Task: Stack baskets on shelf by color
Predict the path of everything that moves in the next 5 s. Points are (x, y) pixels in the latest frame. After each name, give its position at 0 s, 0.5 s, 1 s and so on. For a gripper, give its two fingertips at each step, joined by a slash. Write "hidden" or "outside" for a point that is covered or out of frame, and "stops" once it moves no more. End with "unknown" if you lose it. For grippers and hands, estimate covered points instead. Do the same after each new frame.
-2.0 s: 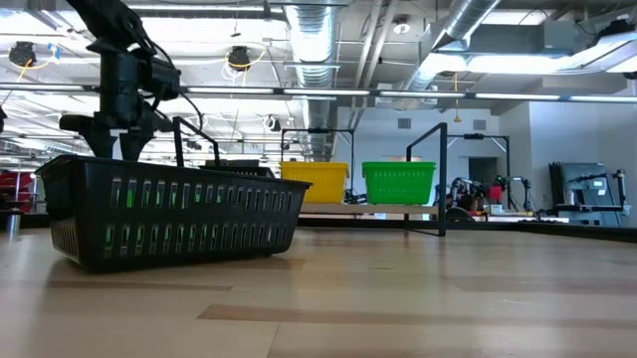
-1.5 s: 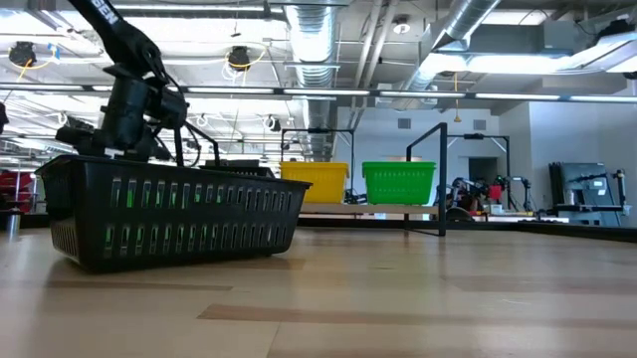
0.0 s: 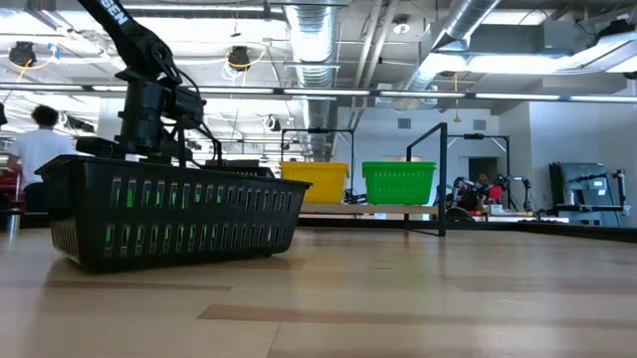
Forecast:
yellow plastic basket: hidden hidden hidden hidden hidden hidden (225, 1) (288, 66) (323, 115) (317, 138) (318, 149)
robot's left gripper: (122, 197)/(142, 199) (122, 196)/(141, 199) (120, 197)/(137, 199) (86, 216)/(91, 217) (108, 195)/(108, 195) (135, 112)/(135, 112) outside (279, 78)/(279, 78) (307, 130)/(307, 130) (291, 144)/(291, 144) (296, 143)/(296, 143)

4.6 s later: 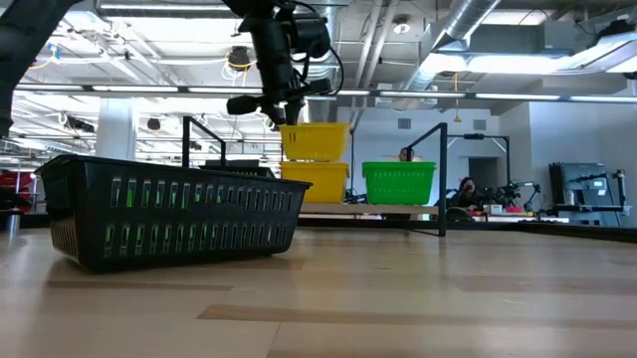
yellow plastic basket: (315, 141) (319, 151) (323, 161) (323, 168) (321, 172) stops
robot's left gripper: (291, 144)/(291, 144) (295, 143)/(295, 143) (302, 161)/(302, 161) (302, 165)/(302, 165) (291, 166)/(299, 165) (294, 126)/(306, 122) (282, 68)/(295, 64) (282, 37)/(298, 30) (248, 21)/(253, 18) (126, 81)/(131, 80) (115, 149)/(129, 151)

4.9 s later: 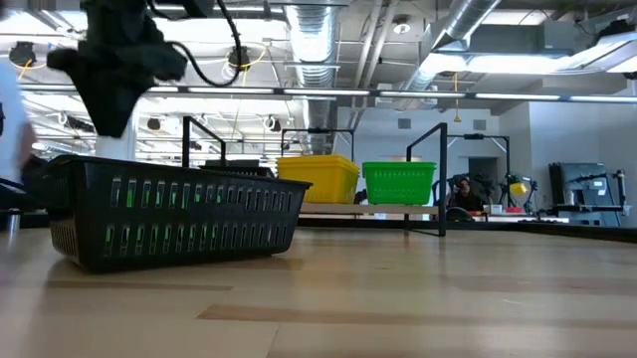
green plastic basket: (164, 218) (164, 218) (164, 218) (176, 206) (213, 133) (252, 74) (271, 58) (299, 29) (320, 26) (323, 35) (332, 28)
large black slotted basket: (172, 212) (172, 212) (172, 212) (175, 212) (184, 213) stops
robot's left gripper: (107, 137)/(116, 138) (124, 172)/(146, 174) (121, 215)/(144, 220) (129, 233)/(130, 233) (189, 161)/(189, 161) (239, 99)/(239, 99) (260, 88)/(260, 88) (291, 63)/(291, 63) (311, 58)/(311, 58) (307, 61)/(307, 61) (326, 41)/(326, 41)
robot's right gripper: outside outside outside outside outside outside outside outside outside (434, 16)/(434, 16) outside

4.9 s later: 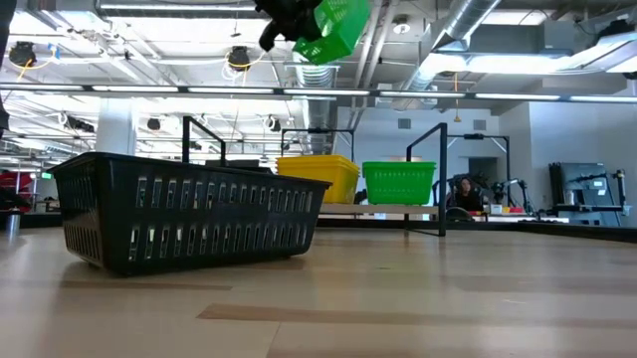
green plastic basket: (332, 28) (330, 28) (327, 27) (335, 23) (352, 37) (356, 38) (350, 44) (352, 42) (356, 39) (361, 40) (363, 36)
robot's left gripper: (324, 46)/(324, 46) (326, 40)/(326, 40) (313, 46)/(313, 46) (324, 41)/(324, 41) (340, 50)/(340, 50) (344, 49)/(344, 49) (338, 60)/(338, 60) (341, 54)/(341, 54) (346, 50)/(346, 50) stops
robot's right gripper: outside outside outside (411, 11)/(424, 8) (367, 1)/(378, 4) (362, 24)/(378, 25) (365, 13)/(380, 12) (390, 24)/(407, 25) (370, 10)/(386, 11) (374, 26)/(388, 25) (412, 28)/(428, 25)

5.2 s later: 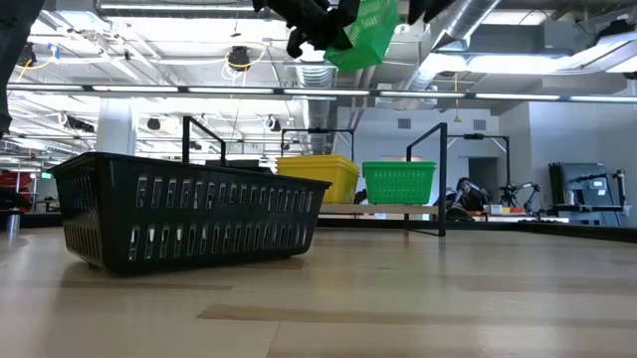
green plastic basket: (362, 33) (356, 23) (353, 26) (347, 30) (348, 39) (349, 40) (351, 41) (349, 54) (354, 55) (358, 54) (363, 52)
robot's left gripper: (351, 49)/(351, 49) (345, 34)/(345, 34) (340, 37)/(340, 37) (338, 46)/(338, 46) (337, 47)/(337, 47) (338, 47)/(338, 47) (340, 47)/(340, 47) (336, 58)/(336, 58) (336, 61)/(337, 61) (314, 30)/(322, 30) (317, 42)/(325, 40)
robot's right gripper: (412, 30)/(429, 27) (395, 10)/(412, 10) (381, 16)/(398, 17) (368, 22)/(383, 23) outside (373, 11)/(388, 13) (376, 27)/(395, 28) (376, 45)/(390, 45) (382, 47)/(383, 47) (370, 32)/(370, 32) (369, 33)/(369, 33)

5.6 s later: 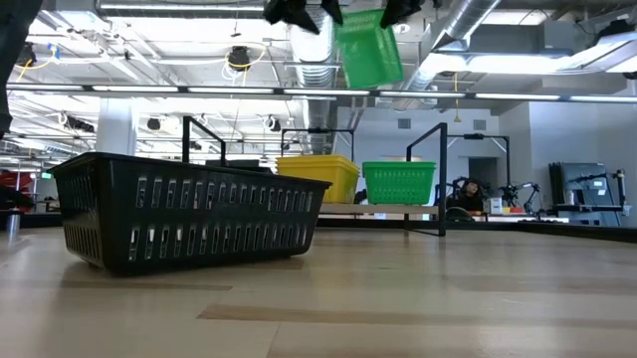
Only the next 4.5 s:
green plastic basket: (368, 49) (389, 68) (396, 76) (370, 95) (391, 121) (403, 137) stops
robot's left gripper: (318, 33)/(339, 25) (300, 47)/(318, 40) (242, 60)/(252, 69) (237, 68)/(241, 81) (239, 67)/(244, 79) (243, 67)/(249, 79) (248, 68)/(255, 79) stops
robot's right gripper: (385, 33)/(385, 33) (400, 49)/(400, 49) (413, 56)/(413, 56) (389, 91)/(389, 91) (402, 110)/(402, 110) (417, 124)/(418, 124) (416, 124)/(416, 124) (415, 121)/(415, 121) (423, 124)/(424, 124) (426, 138)/(426, 138)

